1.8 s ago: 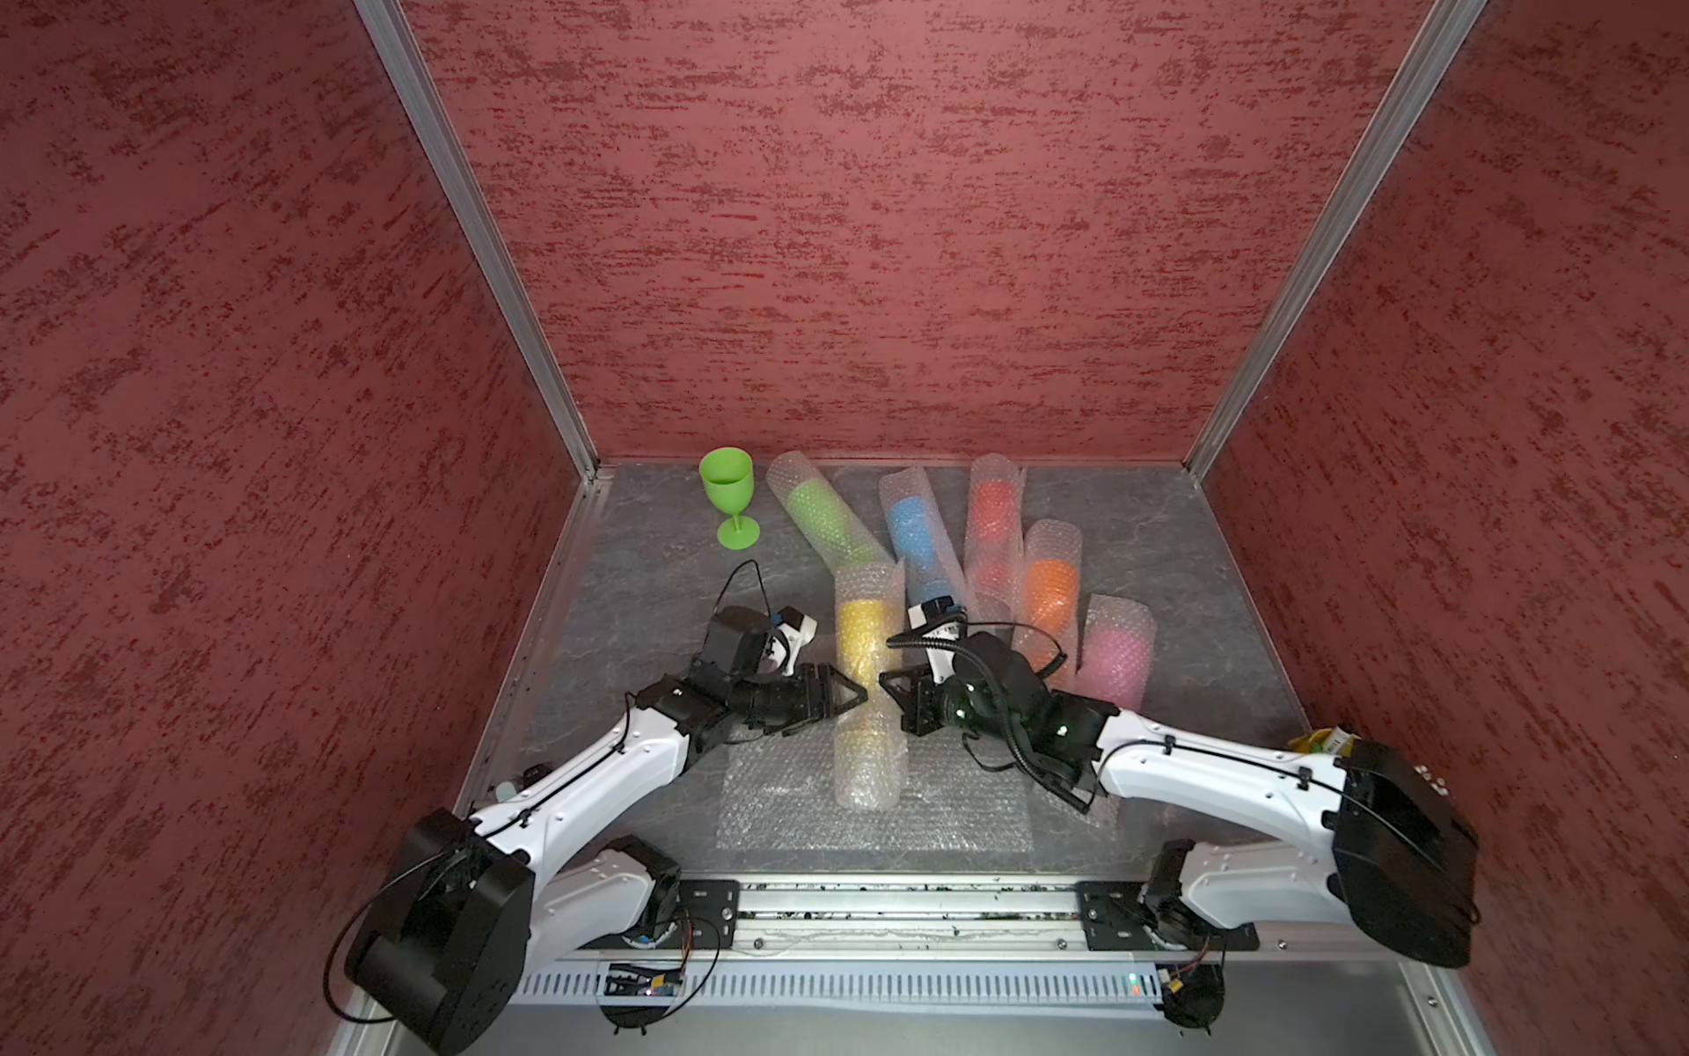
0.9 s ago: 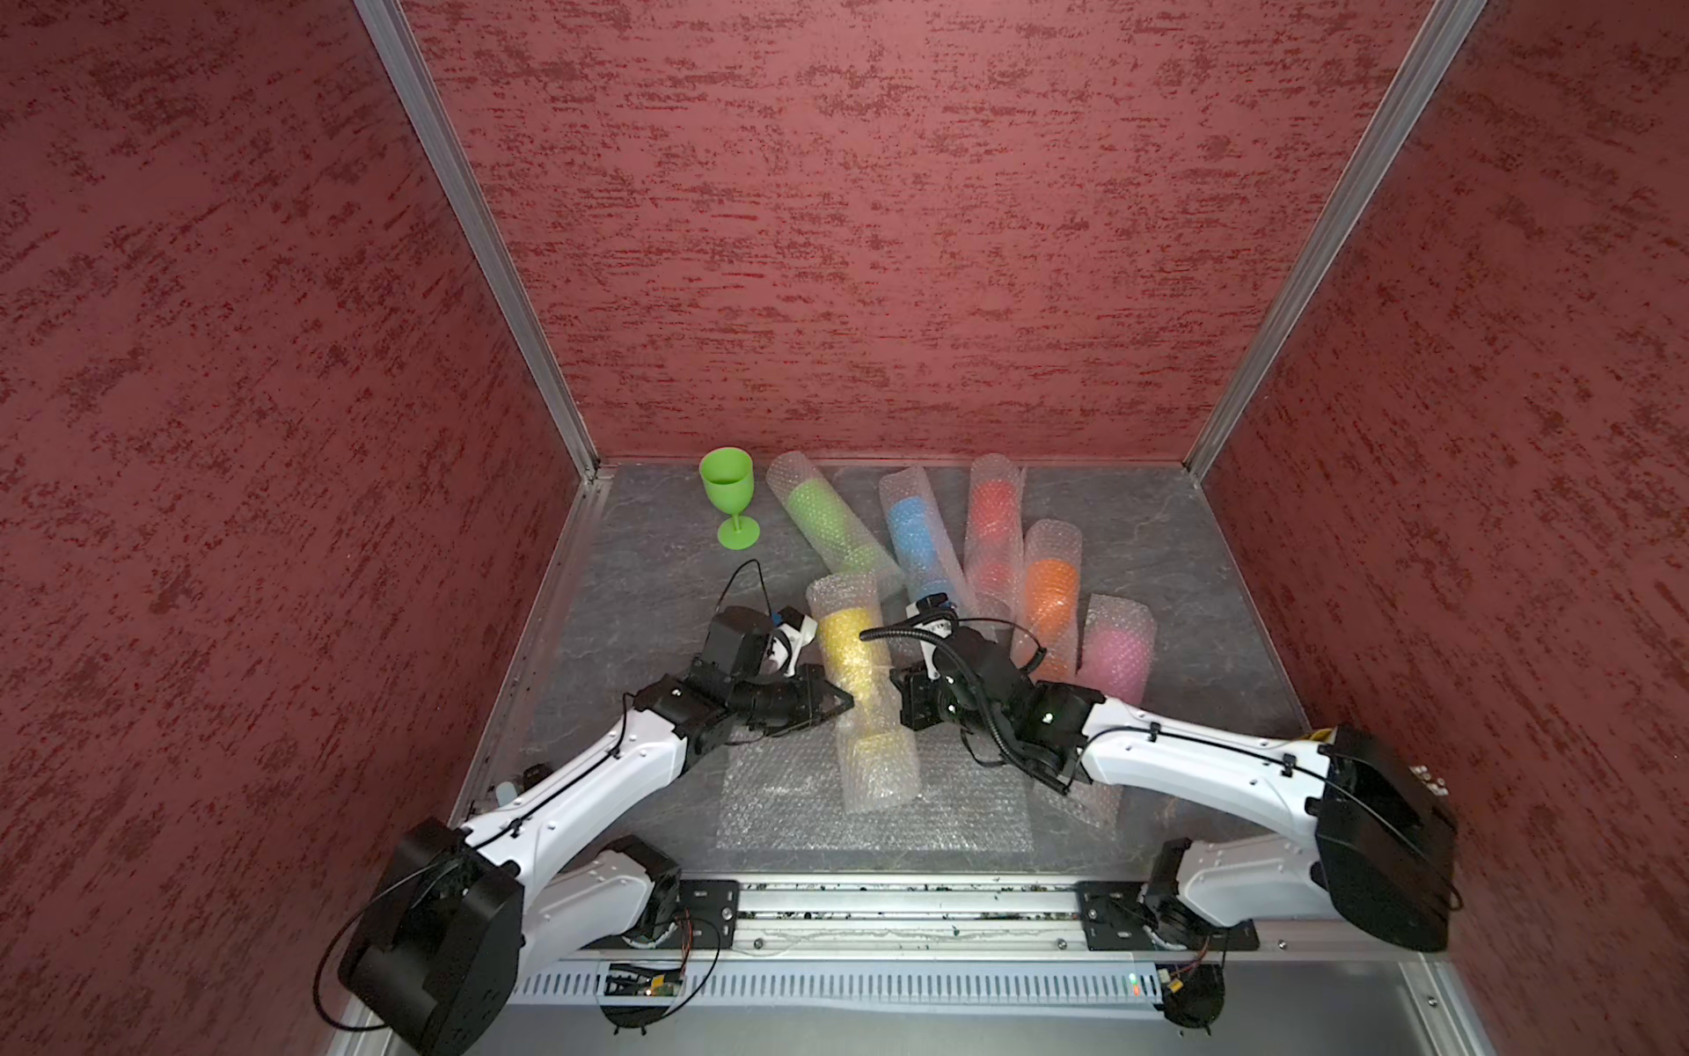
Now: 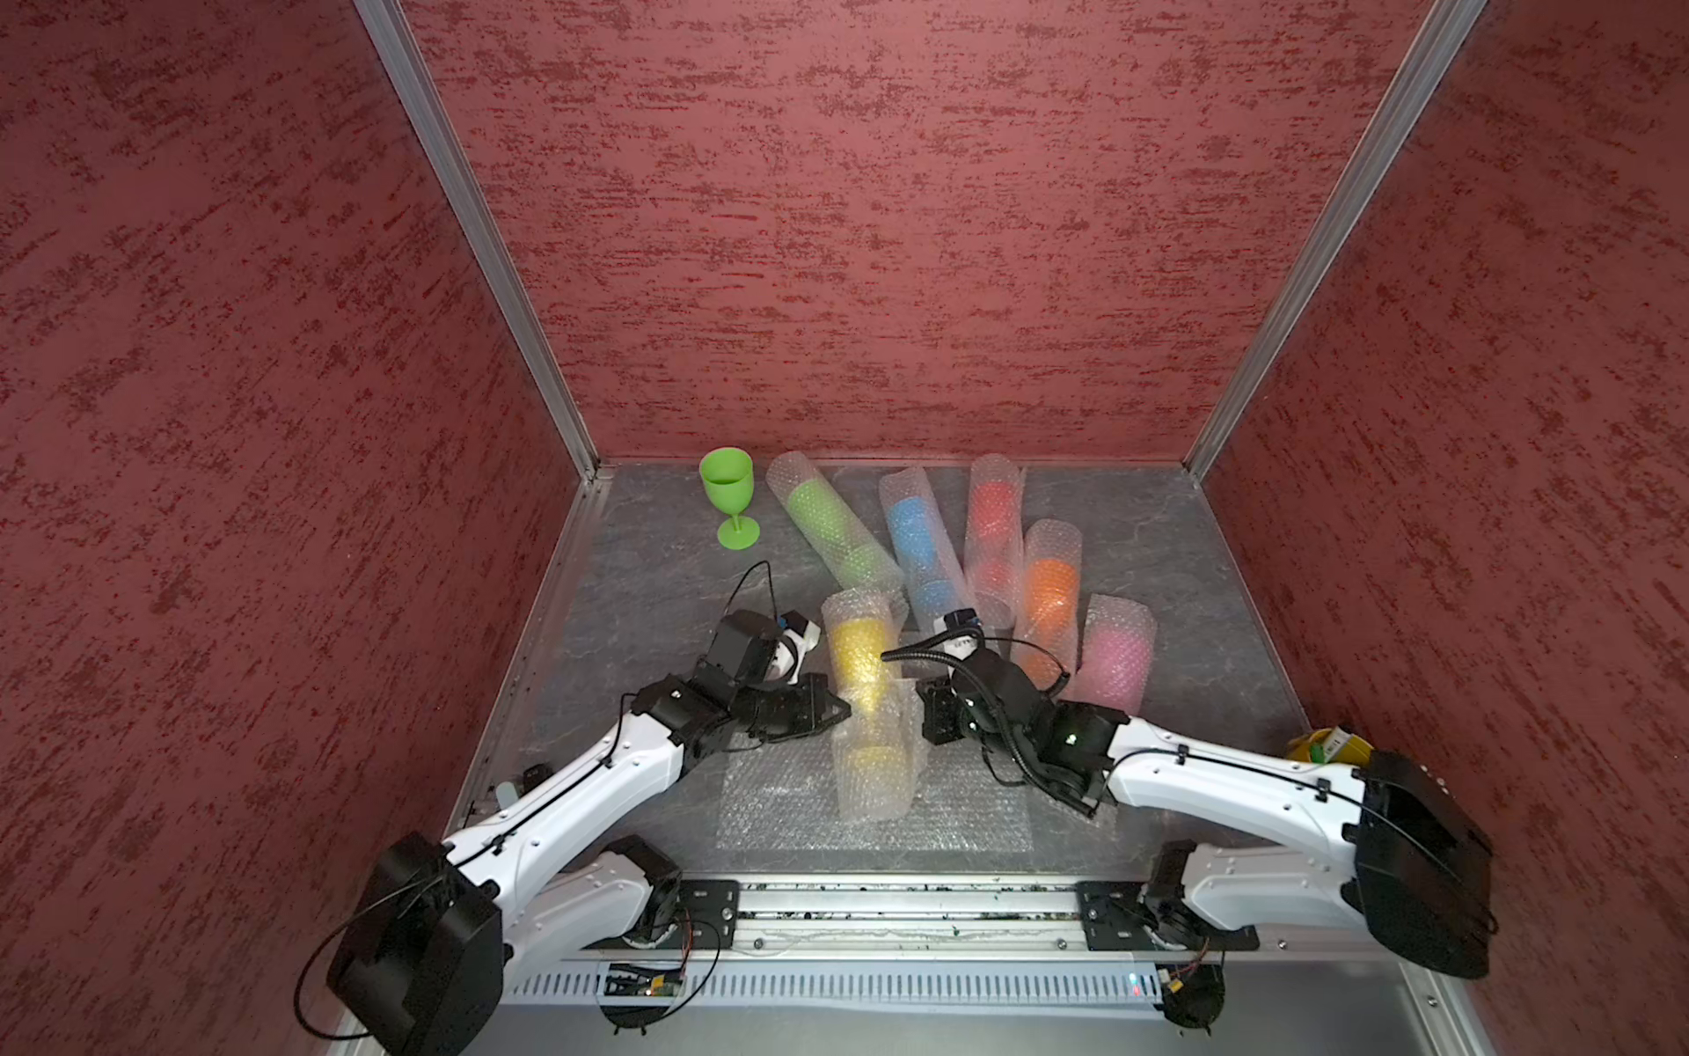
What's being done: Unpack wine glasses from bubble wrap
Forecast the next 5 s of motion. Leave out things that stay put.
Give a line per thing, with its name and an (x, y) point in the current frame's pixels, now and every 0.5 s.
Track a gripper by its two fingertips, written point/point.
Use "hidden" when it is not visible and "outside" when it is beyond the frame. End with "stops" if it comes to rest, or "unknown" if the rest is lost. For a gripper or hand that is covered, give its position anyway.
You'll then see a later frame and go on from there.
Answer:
yellow wine glass: (866, 684) (861, 688) (873, 691) (873, 699) (872, 702) (875, 702) (872, 702) (854, 704) (825, 708) stops
clear bubble wrap sheet: (871, 705) (882, 711) (895, 715) (896, 722) (895, 726) (895, 726) (893, 725) (889, 723) (879, 730) (862, 740) (855, 743)
robot's left gripper: (846, 712)/(847, 712) (837, 726)/(838, 725) (851, 727)/(853, 727) (833, 736)/(862, 735) (804, 723)/(848, 716) (809, 722)/(855, 713) (820, 724)/(871, 711) (780, 666)/(836, 650) (839, 717)/(901, 717) (752, 708)/(819, 694) (765, 712)/(831, 703)
robot's right gripper: (921, 683)/(922, 683) (958, 689)/(958, 689) (959, 699)/(960, 699) (953, 719)/(960, 718) (933, 715)/(973, 710) (930, 703)/(961, 699) (934, 699)/(936, 699) (923, 683)/(923, 683) (934, 681)/(934, 681) (945, 696)/(946, 696) (961, 698)/(962, 698)

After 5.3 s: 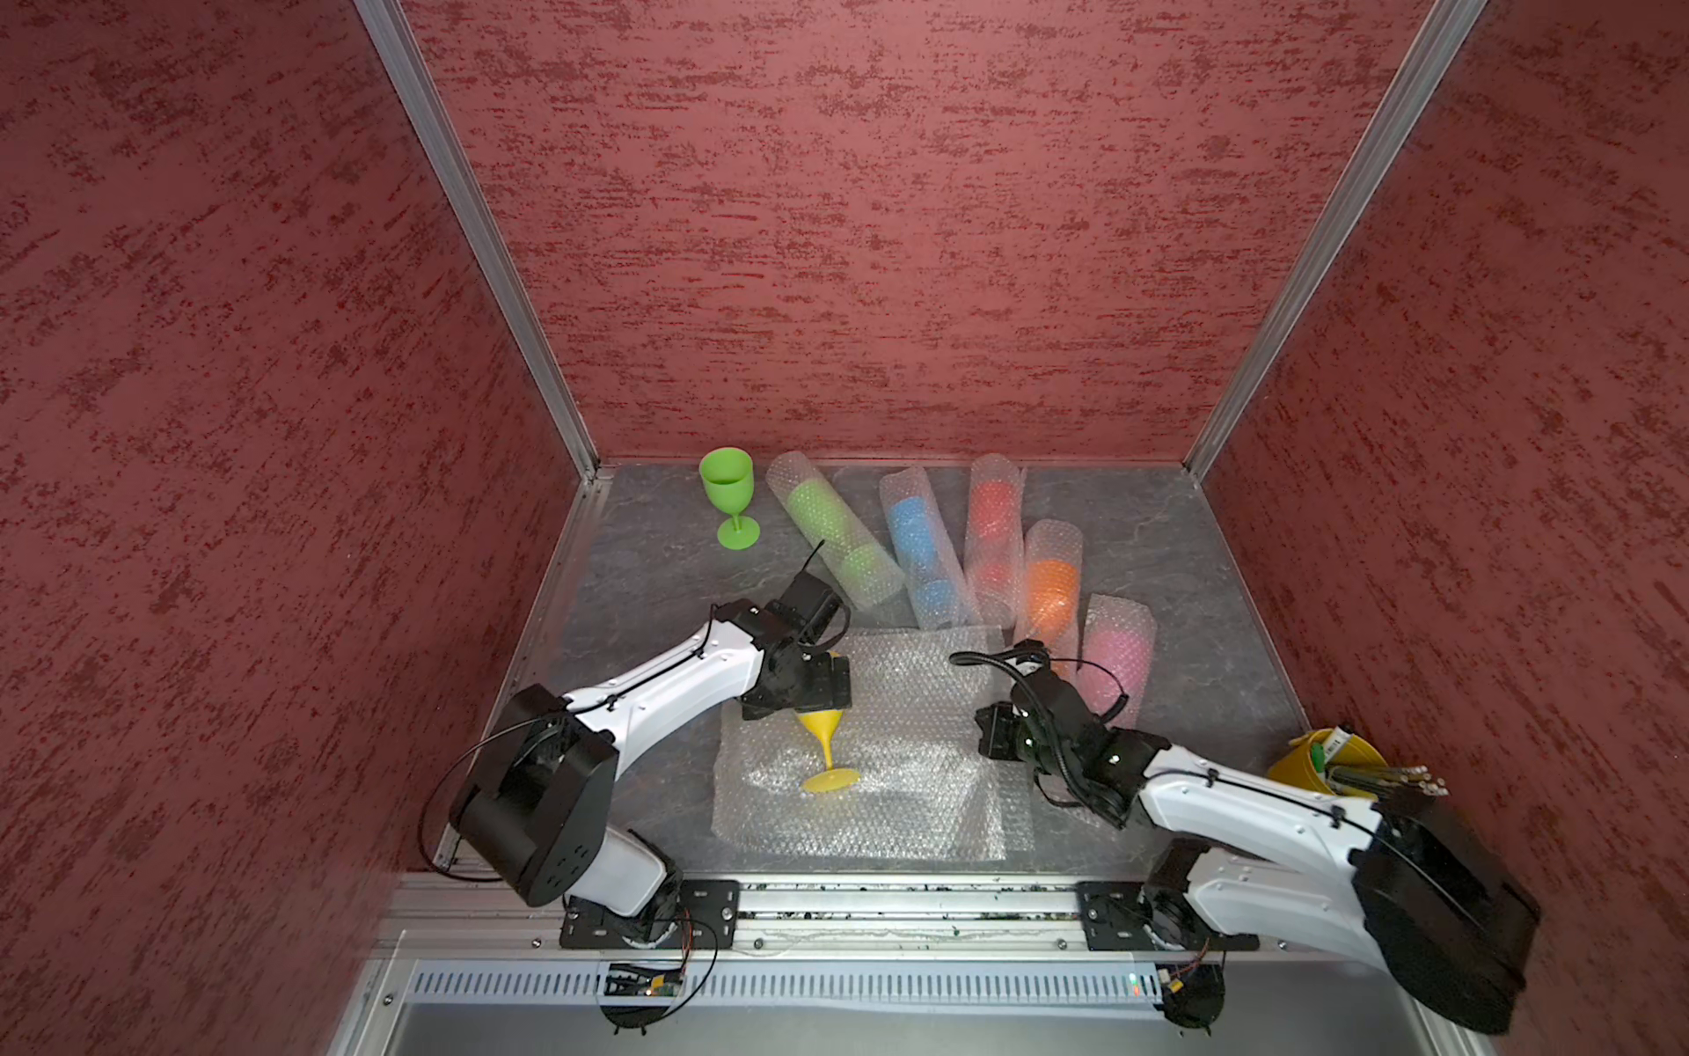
yellow wine glass: (821, 705) (827, 707) (828, 698) (827, 686) (816, 665) (764, 608) (712, 552) (668, 506) stops
robot's left gripper: (775, 707)/(841, 699) (786, 696)/(848, 681) (793, 694)/(849, 676) (794, 669)/(842, 653) (790, 623)/(843, 617) (746, 535)/(795, 536) (660, 494)/(711, 486) (624, 492)/(669, 478) (612, 476)/(666, 458) (608, 473)/(668, 454) (616, 452)/(679, 413)
robot's right gripper: (977, 715)/(978, 715) (971, 703)/(1001, 705) (966, 665)/(1015, 670) (973, 656)/(1022, 661) (988, 644)/(1037, 650) (988, 637)/(1037, 641) (982, 638)/(1030, 641) (974, 633)/(1023, 634) (970, 634)/(1019, 635) (972, 623)/(1023, 623) (1009, 594)/(1066, 607)

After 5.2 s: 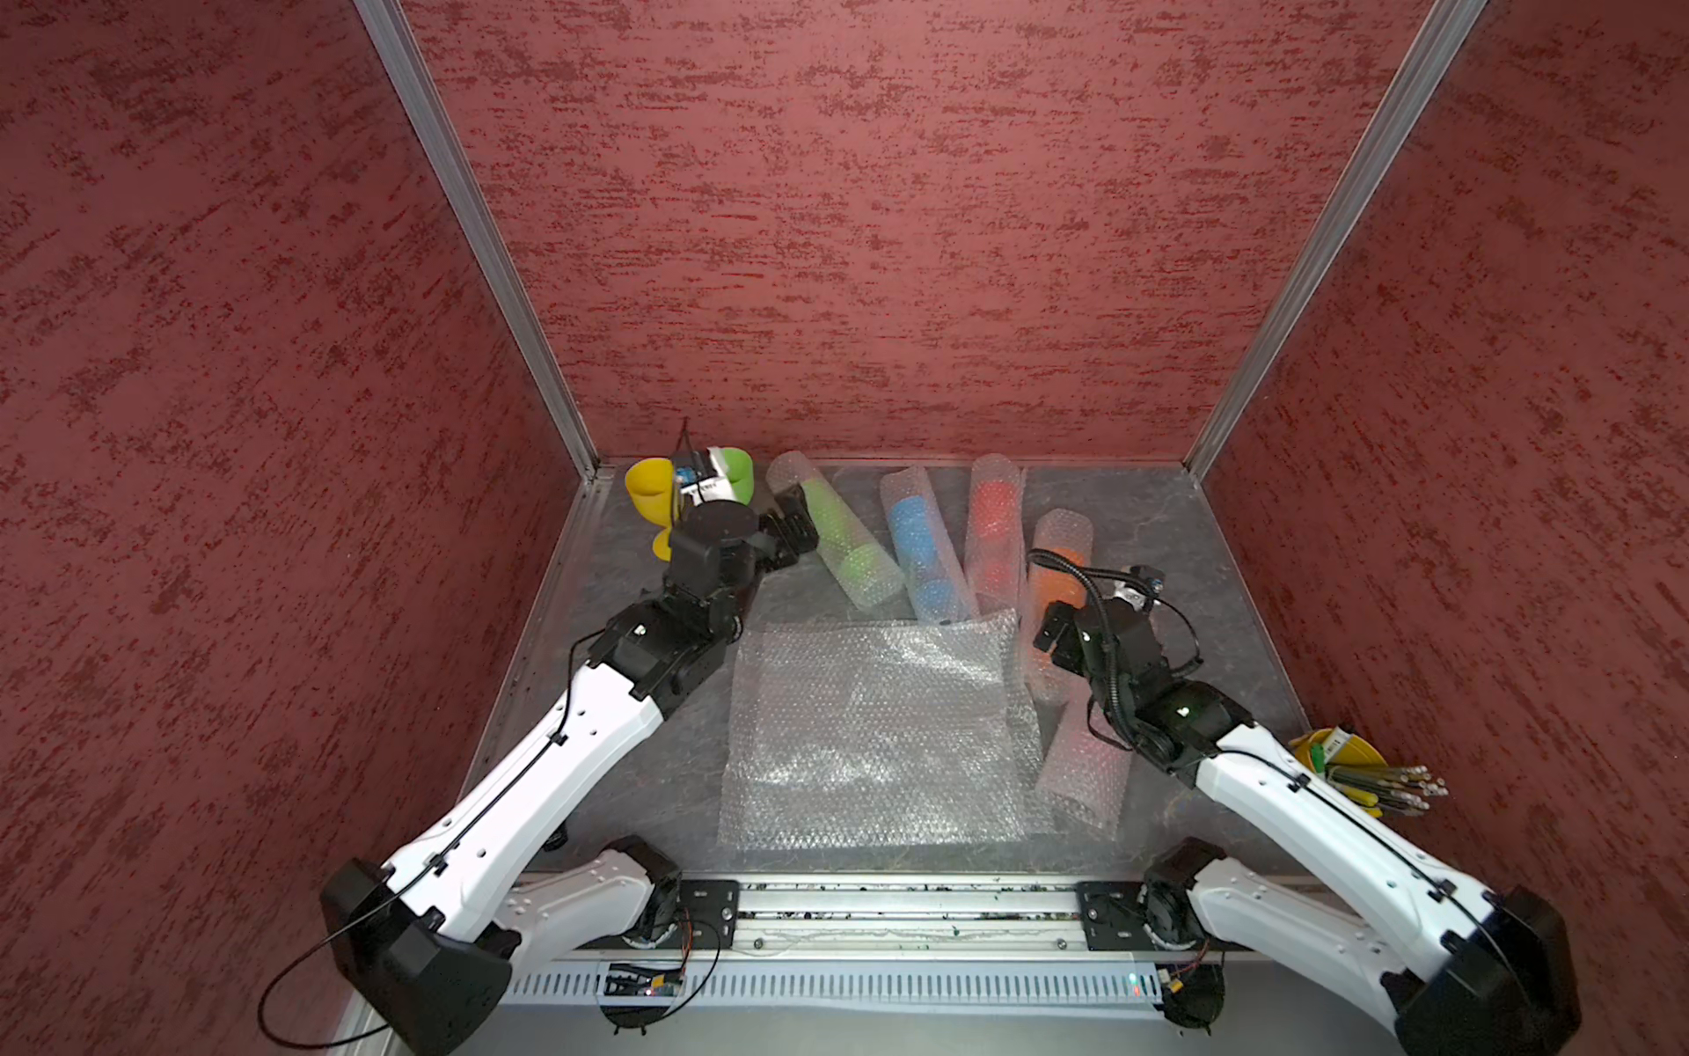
pink wine glass: (1106, 692) (1108, 692) (1125, 674) (1139, 632) (963, 666) (895, 693) stops
clear bubble wrap sheet: (1101, 710) (1103, 712) (1120, 692) (1134, 648) (970, 691) (902, 715) stops
robot's left gripper: (729, 512)/(796, 488) (771, 590)/(842, 594) (766, 587)/(837, 592) (764, 587)/(835, 591) (760, 586)/(831, 589) (757, 585)/(829, 588) (755, 585)/(826, 586) (757, 593)/(828, 594) (785, 694)/(848, 688) (736, 700)/(799, 679) (788, 724)/(850, 709)
robot's right gripper: (1051, 607)/(1115, 634) (1089, 651)/(1148, 687) (1117, 651)/(1164, 681) (1141, 589)/(1188, 618) (929, 612)/(967, 621) (873, 656)/(911, 672) (863, 662)/(914, 685) (886, 643)/(931, 651) (856, 694)/(899, 686) (848, 714)/(898, 700) (898, 709)/(927, 702)

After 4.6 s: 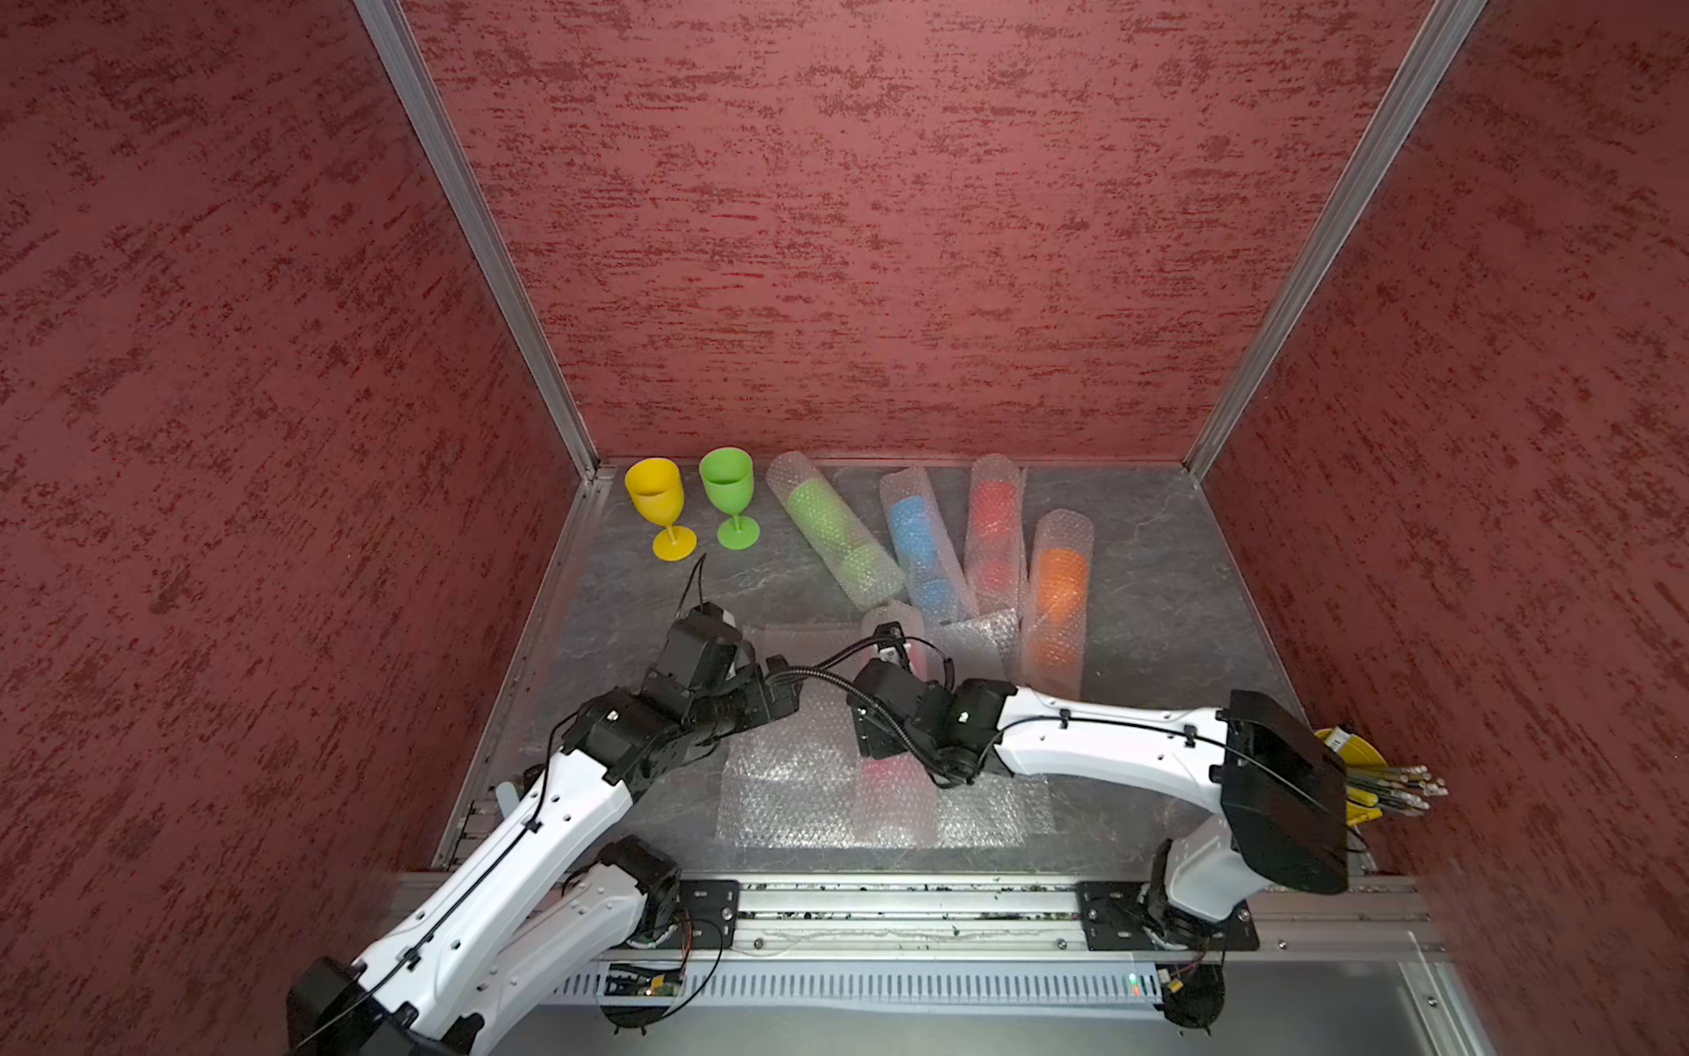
pink wine glass: (895, 705) (895, 705) (895, 705) (900, 705) (903, 705) (903, 702) (903, 698) (894, 693) (886, 687) (884, 684) (871, 677)
robot's left gripper: (737, 704)/(800, 682) (806, 729)/(866, 718) (811, 721)/(869, 711) (785, 721)/(841, 702) (828, 741)/(884, 732) (866, 739)/(904, 732) (888, 726)/(894, 724) (878, 712)/(880, 712) (854, 706)/(855, 706) (850, 700)/(852, 700) (839, 704)/(841, 704)
robot's right gripper: (858, 717)/(906, 703) (900, 705)/(926, 699) (889, 709)/(923, 701) (885, 720)/(907, 714) (909, 713)/(911, 713) (906, 711)/(907, 711) (911, 709)/(912, 708) (927, 689)/(928, 689) (943, 686)/(944, 686) (952, 680)/(953, 680) (984, 688)/(985, 689)

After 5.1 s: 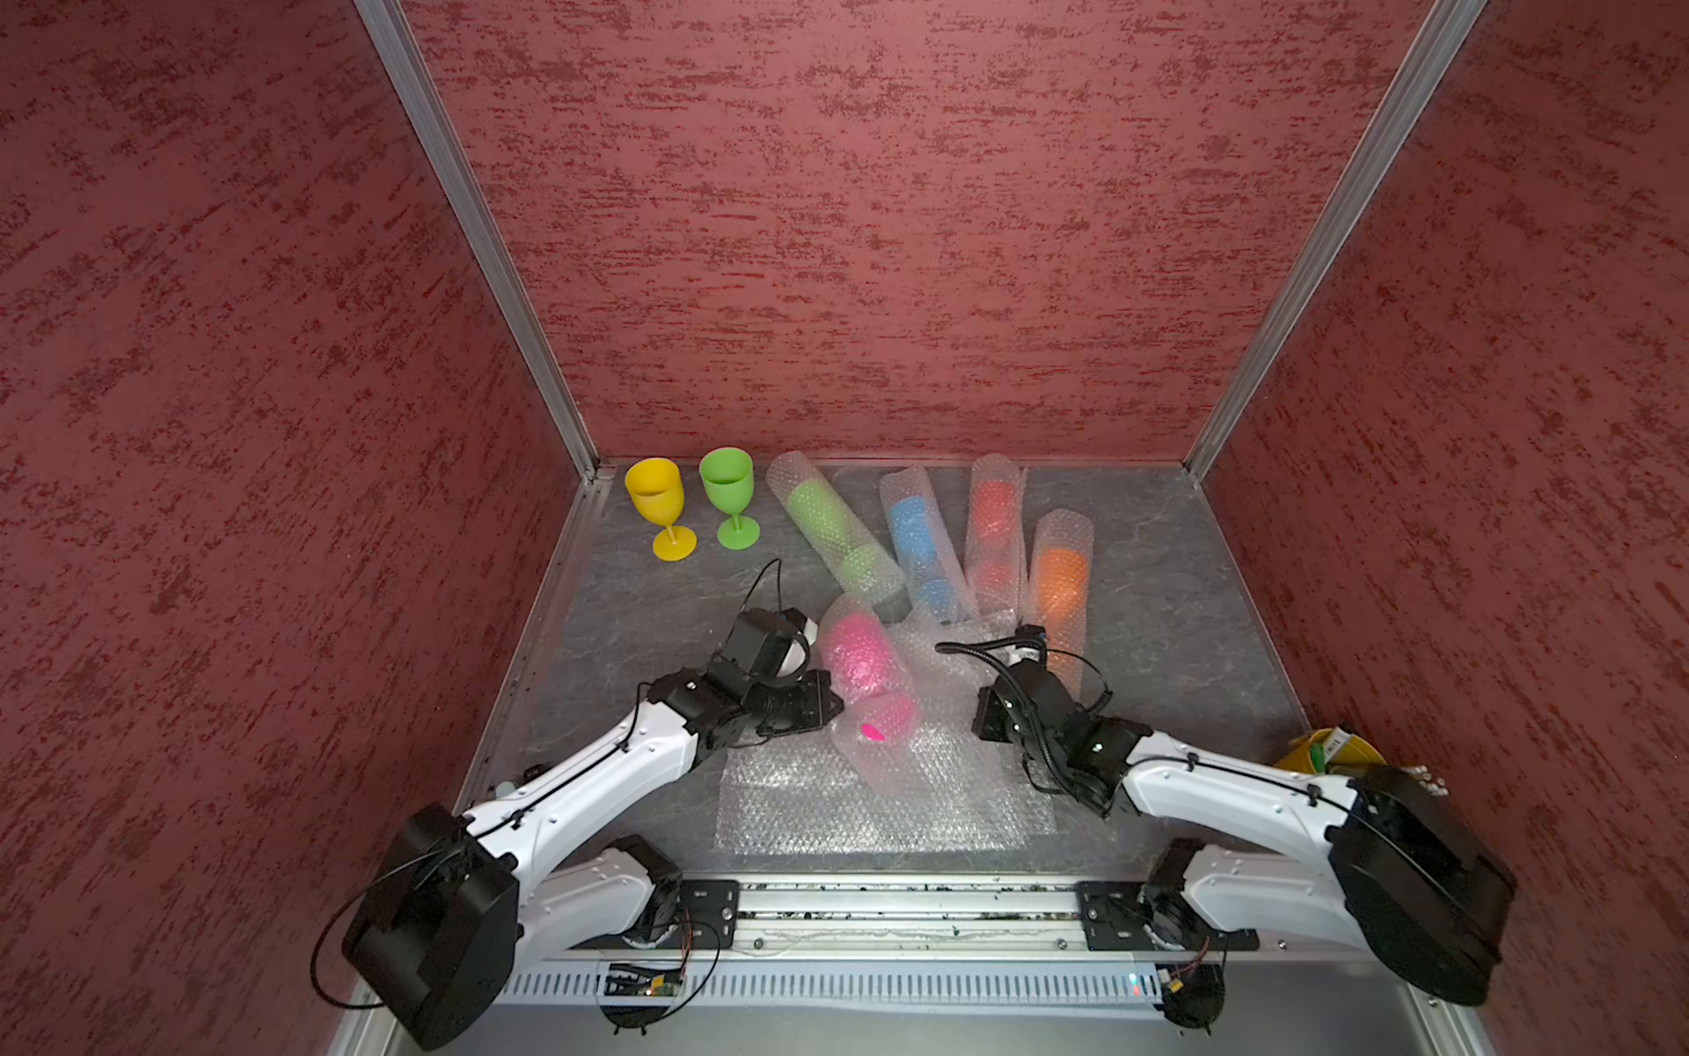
clear bubble wrap sheet: (897, 702) (905, 712) (909, 719) (912, 724) (909, 730) (894, 737) stops
robot's left gripper: (839, 706)/(840, 706) (842, 716)/(844, 716) (854, 731)/(862, 731) (810, 719)/(861, 720) (769, 696)/(819, 684) (726, 648)/(779, 634) (735, 678)/(784, 664) (773, 716)/(823, 705) (773, 717)/(825, 706) (785, 676)/(848, 663) (812, 691)/(876, 674)
robot's right gripper: (983, 692)/(984, 692) (985, 694)/(986, 694) (1002, 703)/(1003, 703) (984, 687)/(1027, 691) (944, 690)/(960, 687) (814, 707)/(827, 700) (771, 681)/(804, 668) (932, 625)/(982, 616) (950, 632)/(963, 627) (975, 615)/(992, 612) (967, 596)/(1022, 594)

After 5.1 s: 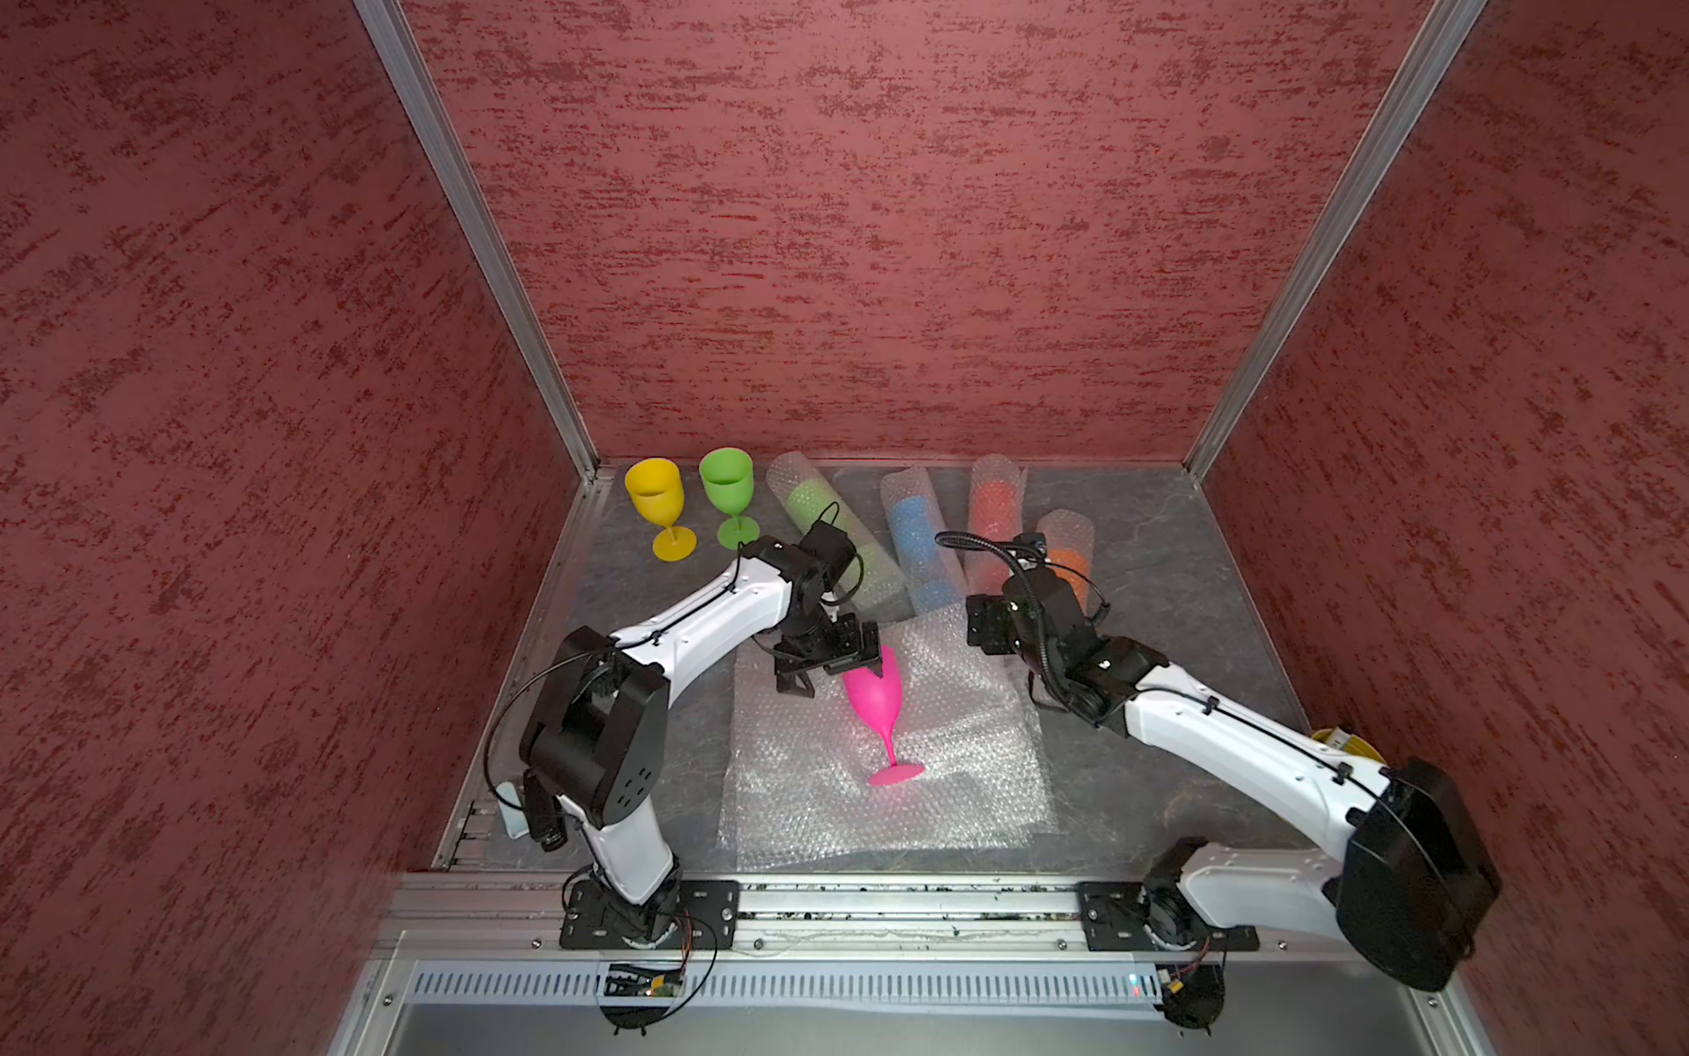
pink wine glass: (876, 705) (876, 705) (876, 705) (861, 678) (830, 617) (764, 568) (679, 537) (622, 550) (604, 554) hidden hidden
robot's left gripper: (816, 693)/(880, 674) (844, 680)/(904, 660) (847, 684)/(897, 669) (838, 657)/(887, 646) (796, 583)/(845, 581) (728, 525)/(773, 525) (647, 514)/(689, 504) (579, 543)/(616, 525) (567, 546)/(606, 524) (554, 542)/(609, 509) (533, 489)/(598, 451)
robot's right gripper: (970, 600)/(1025, 598) (970, 620)/(1027, 617) (972, 613)/(1029, 610) (988, 605)/(1046, 604) (997, 594)/(1056, 593) (988, 586)/(1046, 585) (979, 581)/(1035, 579) (980, 575)/(1037, 573) (988, 570)/(1046, 569) stops

